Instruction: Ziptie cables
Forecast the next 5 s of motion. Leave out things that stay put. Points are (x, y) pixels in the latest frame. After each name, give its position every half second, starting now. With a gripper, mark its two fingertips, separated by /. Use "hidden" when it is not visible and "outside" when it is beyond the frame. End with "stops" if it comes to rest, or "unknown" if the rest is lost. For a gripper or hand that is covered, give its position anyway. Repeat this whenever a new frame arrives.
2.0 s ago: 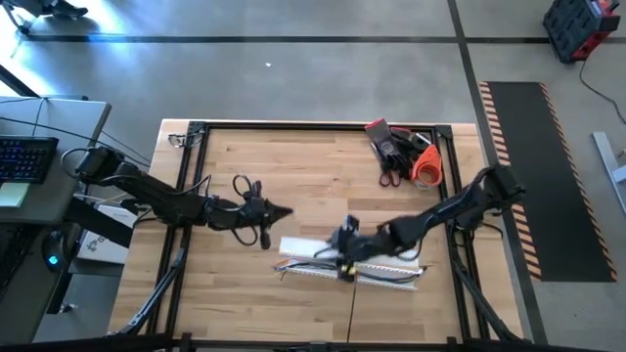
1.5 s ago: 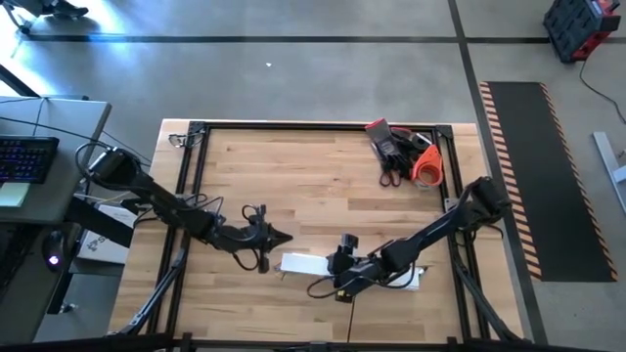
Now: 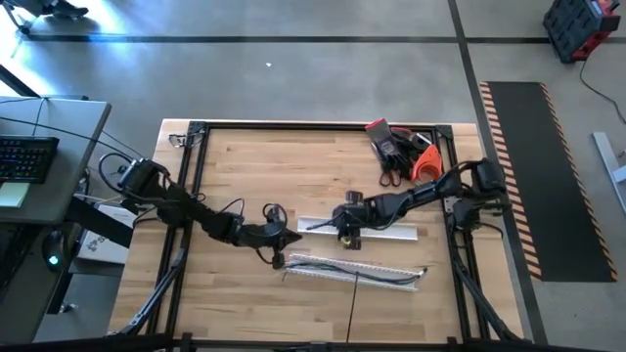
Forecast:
white cable duct cover: (357, 229) (357, 228) (356, 230) (352, 237) (353, 239) (353, 236) (353, 233) (353, 226) (354, 216) (353, 211) (349, 217)
robot's left gripper: (302, 238)/(302, 238) (307, 217)/(308, 222) (304, 213)/(307, 221) (306, 210)/(308, 219) (307, 213)/(308, 221) (307, 213)/(309, 221) (306, 214)/(307, 223) (300, 218)/(301, 226) (302, 222)/(302, 228) (299, 217)/(299, 218) (292, 215)/(292, 215)
robot's right gripper: (341, 228)/(341, 219) (341, 219)/(341, 219) (338, 220)/(338, 220) (337, 222)/(337, 222) (336, 226)/(337, 222) (336, 230)/(337, 223) (338, 227)/(338, 227) (338, 217)/(338, 217) (338, 211)/(338, 211) (336, 217)/(336, 215) (328, 232)/(329, 215)

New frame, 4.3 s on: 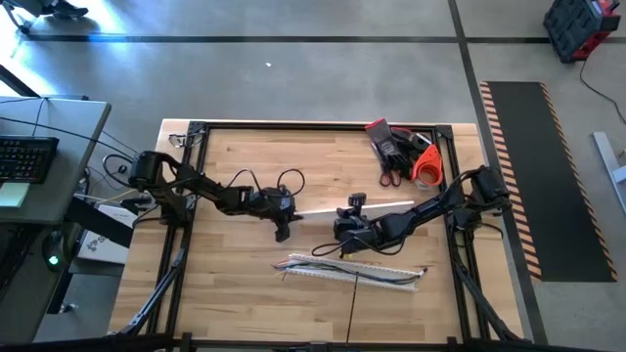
white cable duct cover: (354, 209) (350, 214) (346, 220) (342, 225) (342, 222) (342, 219) stops
robot's left gripper: (302, 219)/(302, 219) (295, 218)/(295, 218) (289, 215)/(289, 215) (289, 217)/(289, 217) (285, 206)/(286, 215) (286, 197)/(290, 208) (294, 205)/(296, 215) stops
robot's right gripper: (338, 210)/(338, 210) (331, 228)/(331, 216) (329, 233)/(329, 215) (335, 236)/(334, 221) (339, 223)/(339, 222) (342, 207)/(342, 206) (337, 229)/(336, 219) stops

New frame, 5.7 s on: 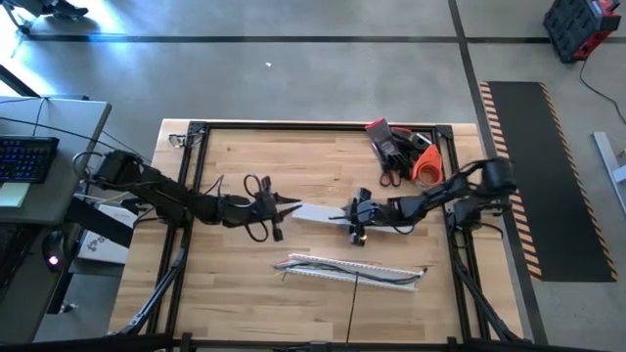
white cable duct cover: (352, 219) (354, 235) (350, 267) stops
robot's left gripper: (301, 202)/(302, 205) (303, 208)/(303, 208) (293, 239)/(293, 239) (297, 247)/(297, 247) (299, 258)/(299, 258) (299, 260)/(299, 260) (304, 257)/(304, 257) (319, 266)/(319, 266) (319, 265)/(319, 265) (321, 265)/(321, 267) (313, 256)/(308, 271)
robot's right gripper: (339, 224)/(341, 211) (341, 240)/(343, 226) (335, 272)/(337, 257) (337, 269)/(340, 254) (338, 271)/(341, 257) stops

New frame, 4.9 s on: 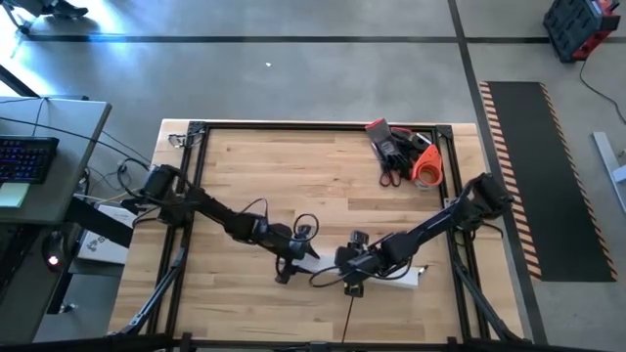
white cable duct cover: (352, 270) (357, 264) (362, 258) (360, 257) (359, 257) (357, 255) (355, 255) (351, 258) (345, 257) (338, 253) (338, 237)
white slotted cable duct with wires: (352, 272) (357, 266) (362, 260) (360, 259) (359, 258) (357, 256) (354, 256) (351, 259) (345, 255) (339, 248) (339, 231)
black zip tie: (350, 306) (360, 297) (367, 278) (369, 274) (368, 275) (365, 275) (361, 272) (361, 274) (353, 280) (344, 288) (326, 274)
robot's left gripper: (319, 261)/(314, 274) (308, 254)/(305, 269) (311, 256)/(309, 271) (308, 252)/(305, 267) (311, 251)/(309, 266) (326, 250)/(323, 265) (332, 241)/(330, 256) (329, 247)/(326, 262) (328, 247)/(325, 261) (325, 240)/(324, 255) (322, 251)/(323, 268)
robot's right gripper: (341, 272)/(343, 259) (347, 265)/(349, 252) (343, 249)/(343, 249) (380, 248)/(382, 242) (386, 268)/(388, 250) (383, 265)/(384, 248) (396, 255)/(399, 235) (407, 268)/(417, 257) (396, 265)/(402, 255) (392, 255)/(393, 253) (389, 254)/(389, 254)

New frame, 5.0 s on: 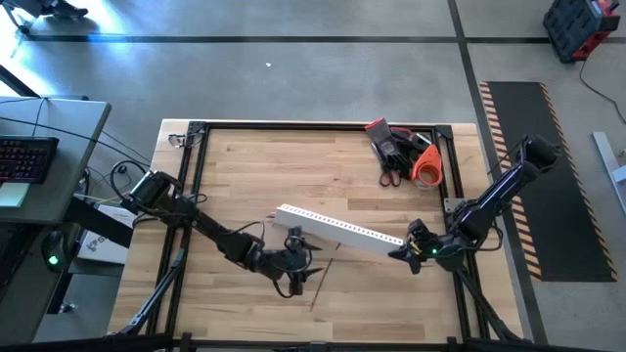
white cable duct cover: (338, 237) (329, 244) (328, 249) (323, 249) (322, 247) (322, 244) (322, 242) (320, 236) (318, 229) (313, 232) (317, 247)
white slotted cable duct with wires: (339, 231) (330, 242) (328, 245) (324, 243) (323, 242) (322, 241) (322, 241) (321, 235) (319, 228) (313, 232) (316, 248)
black zip tie: (326, 274) (324, 288) (328, 268) (323, 253) hidden hidden hidden hidden hidden hidden hidden
robot's left gripper: (322, 251)/(323, 268) (342, 260)/(342, 275) (363, 245)/(364, 260) (369, 237)/(368, 250) (365, 244)/(364, 252) (366, 246)/(366, 246) (363, 242)/(361, 249) (366, 243)/(364, 257) (367, 239)/(366, 252) (362, 255)/(360, 269) (338, 264)/(338, 278)
robot's right gripper: (389, 254)/(389, 254) (382, 254)/(382, 254) (382, 254)/(382, 254) (379, 250)/(379, 250) (380, 249)/(380, 249) (380, 247)/(380, 247) (378, 246)/(378, 246) (374, 241)/(374, 241) (369, 249)/(369, 249) (362, 261)/(363, 257) (376, 295)/(375, 283)

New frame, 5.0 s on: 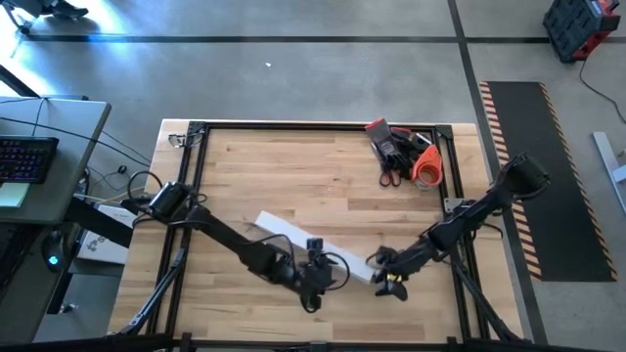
robot's left gripper: (338, 264)/(338, 278) (313, 242)/(317, 256) (290, 223)/(294, 235) (292, 218)/(298, 229) (292, 229)/(296, 241) (310, 251)/(310, 265) (319, 245)/(320, 257) (320, 246)/(322, 258) (321, 248)/(321, 260) (307, 251)/(305, 264) (317, 241)/(317, 253)
robot's right gripper: (376, 295)/(375, 283) (381, 297)/(375, 284) (366, 277)/(363, 273) (356, 272)/(355, 270) (353, 275)/(353, 275) (353, 274)/(353, 274) (351, 276)/(351, 276) (347, 279)/(347, 279) stops

